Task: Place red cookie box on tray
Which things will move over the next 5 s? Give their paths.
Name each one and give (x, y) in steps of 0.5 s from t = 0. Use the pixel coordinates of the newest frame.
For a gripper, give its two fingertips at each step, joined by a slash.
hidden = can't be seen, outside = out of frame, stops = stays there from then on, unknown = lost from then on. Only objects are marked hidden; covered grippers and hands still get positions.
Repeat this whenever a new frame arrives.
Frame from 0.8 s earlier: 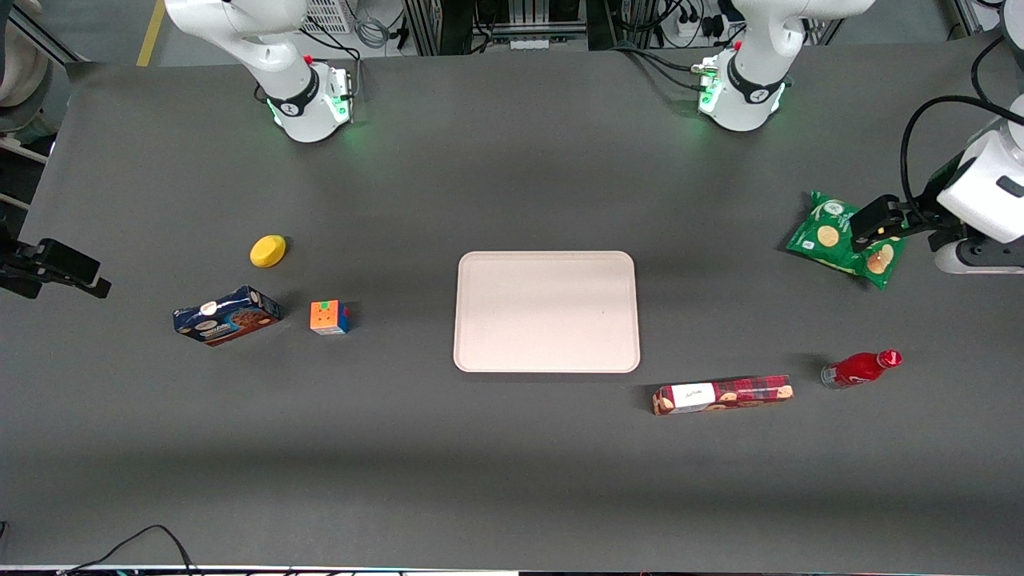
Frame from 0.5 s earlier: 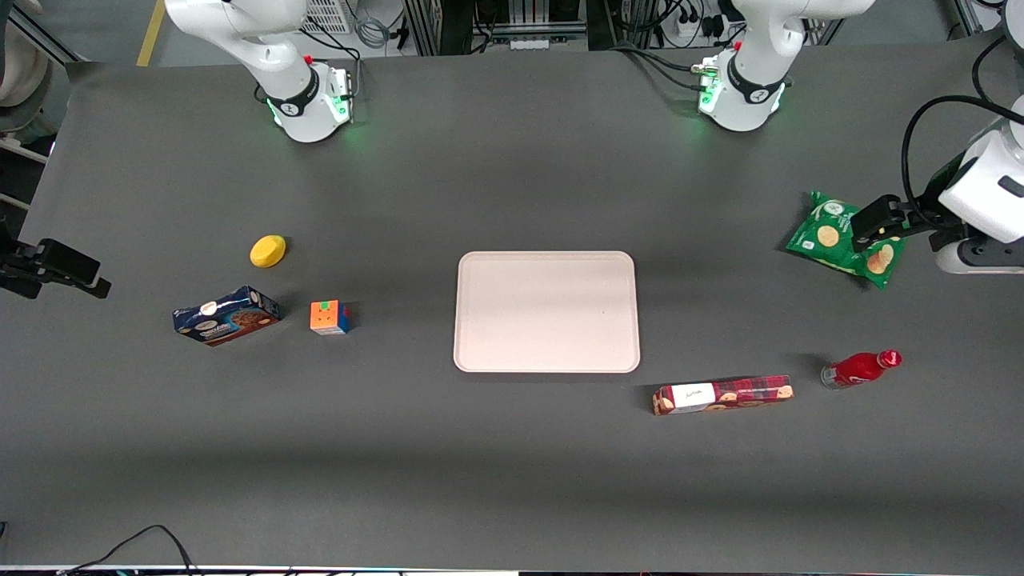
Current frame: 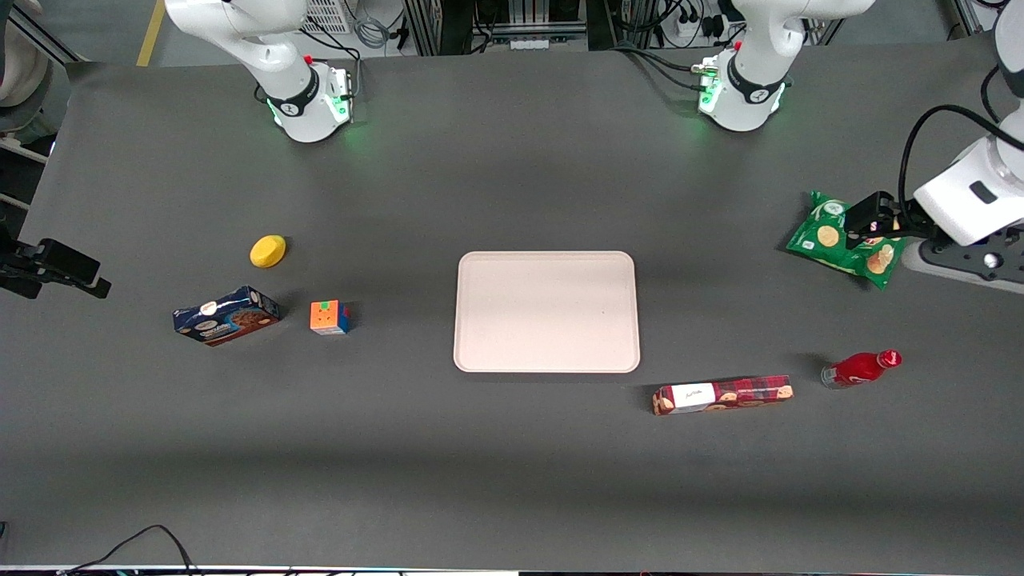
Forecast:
gripper: (848, 245)/(919, 260) (844, 260)/(907, 298) (826, 311)/(871, 359) (781, 335)/(818, 383) (743, 354)/(766, 400) (724, 367)/(743, 414) (719, 366)/(735, 411) (714, 366)/(728, 408) (709, 379)/(715, 398) (713, 387)/(715, 394) (725, 379)/(730, 385)

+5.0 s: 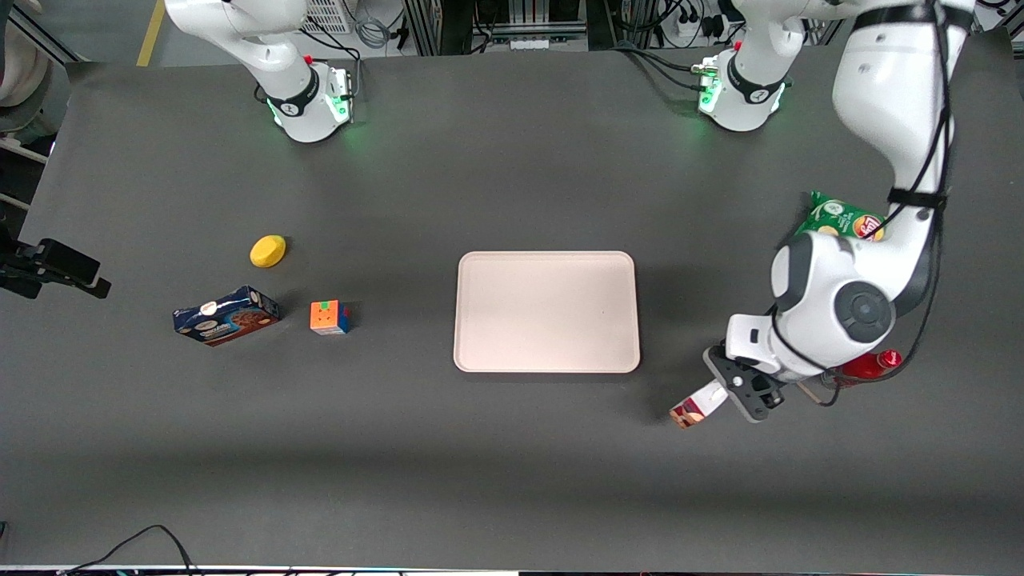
red cookie box: (731, 386) (749, 355) (695, 322) (651, 295) (632, 289) (622, 291) (623, 296) (622, 301) (622, 304) stops
gripper: (724, 381)/(728, 387) (746, 348)/(754, 353) (685, 306)/(693, 308) (639, 299)/(646, 300) (628, 290)/(635, 291) (612, 291)/(618, 292) (619, 299)/(625, 300) (613, 305)/(619, 306) (615, 312)/(623, 312) (608, 319)/(648, 323) (688, 318)/(744, 319)

